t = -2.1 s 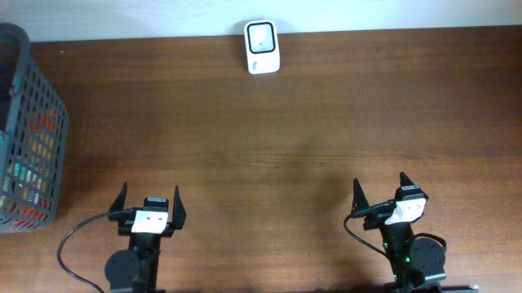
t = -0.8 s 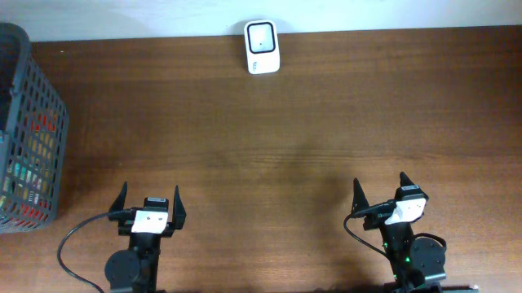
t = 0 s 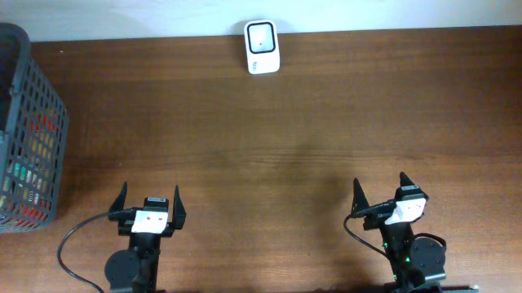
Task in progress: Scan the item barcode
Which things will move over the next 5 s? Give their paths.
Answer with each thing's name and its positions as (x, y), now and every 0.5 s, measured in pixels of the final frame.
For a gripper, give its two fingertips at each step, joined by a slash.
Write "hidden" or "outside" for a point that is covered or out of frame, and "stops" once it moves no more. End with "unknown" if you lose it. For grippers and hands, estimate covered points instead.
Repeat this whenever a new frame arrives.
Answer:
white and blue snack bag: hidden hidden hidden hidden hidden hidden hidden hidden (146, 106) (181, 136) (188, 144)
robot's left gripper: (128, 184)/(174, 188) (128, 184)/(174, 188) (127, 182)/(173, 186) (116, 130)/(167, 139) (145, 83)/(187, 96) outside outside/(4, 149) outside (176, 81)/(176, 81) (196, 121)/(215, 124) outside/(41, 36)

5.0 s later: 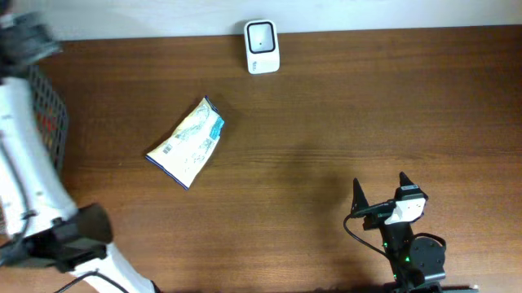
small teal tissue pack: hidden hidden hidden hidden hidden (133, 80) (228, 141) (236, 160) stops
robot's left gripper: outside/(41, 36) (5, 182)/(30, 158) (4, 153)/(4, 153) outside (23, 165)/(24, 164) (161, 60)/(163, 60) (229, 133)/(248, 141) outside/(35, 32) outside/(0, 141) outside outside/(4, 187)

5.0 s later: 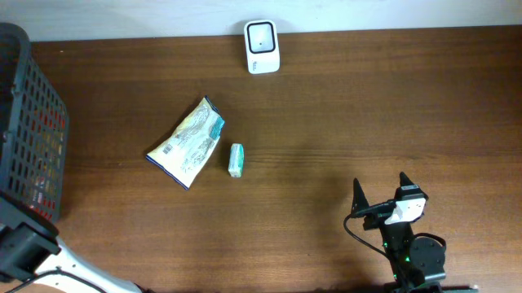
white tube with gold cap: hidden hidden (234, 116) (280, 155) (283, 160) stops
orange spaghetti packet: (42, 165) (43, 166) (45, 167) (45, 167) (45, 167) (46, 165) (47, 164) (67, 162) (160, 161) (253, 159) (303, 171)
robot's left gripper: outside/(4, 187) outside (246, 114)/(250, 116) (274, 150)/(293, 162) (106, 24)/(159, 23) outside outside/(40, 130) (46, 146)/(54, 144) outside (287, 114)/(295, 118) (316, 156)/(323, 160)

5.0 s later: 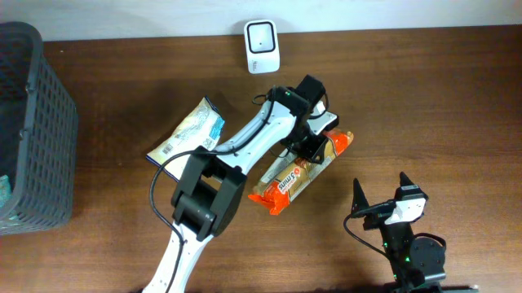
teal wipes pouch: (3, 194) (3, 194) (3, 194) hidden hidden (212, 103) (257, 128) (262, 148) stops
robot's left gripper: (316, 156)/(323, 160) (258, 75)/(290, 86) outside outside/(16, 190) outside (230, 79)/(230, 79) (279, 121)/(279, 121) (233, 67)/(271, 83) (77, 46)/(128, 52) stops
robot's right gripper: (357, 180)/(398, 174) (357, 180)/(398, 174) (357, 180)/(398, 174) (357, 180)/(398, 174) (357, 180)/(398, 174) (357, 180)/(398, 174) (357, 180)/(398, 174) (357, 180)/(398, 174) (357, 180)/(398, 174) (357, 180)/(398, 174) (338, 178)/(377, 160)

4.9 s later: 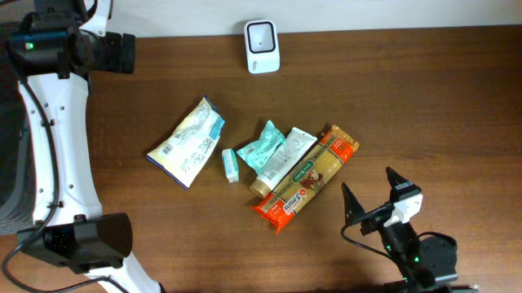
small teal tissue pack: (230, 165) (230, 165) (230, 165) (230, 165) (228, 167) (221, 171) stops
white tube with gold cap: (284, 161) (284, 161) (284, 161) (282, 160) (276, 159) (261, 157) stops
orange spaghetti packet: (308, 177) (308, 177) (307, 177) (305, 175) (301, 173) (292, 166) (291, 166) stops
teal wipes pouch: (262, 148) (262, 148) (262, 148) (260, 147) (252, 146) (231, 142) (230, 142) stops
robot's right gripper: (345, 185)/(385, 170) (299, 163)/(321, 150) (314, 160)/(331, 170) (320, 137)/(331, 144) (333, 170)/(333, 170) (288, 135)/(316, 136) (283, 149)/(310, 140) (282, 154)/(308, 146) (282, 154)/(308, 146) (282, 166)/(307, 161) (294, 165)/(295, 165)

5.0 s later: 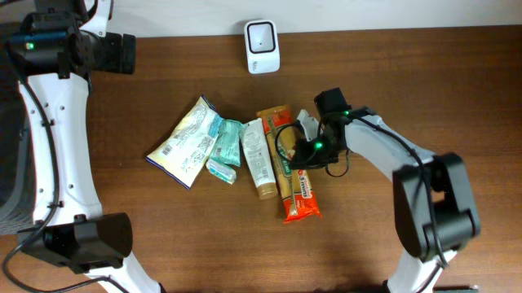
orange spaghetti packet: (289, 164) (361, 161) (321, 160) (321, 160) (320, 161) (318, 162) (327, 167) (333, 169) (333, 169) (331, 169) (328, 169)
robot's right gripper: (294, 165)/(295, 165) (356, 162)/(356, 162) (284, 144)/(314, 136) (322, 129)/(353, 129) (320, 163)/(338, 164) (323, 167)/(324, 167) (354, 168)/(355, 168) (308, 164)/(330, 159) (335, 185)/(359, 189) (328, 184)/(350, 189) (328, 184)/(346, 187)

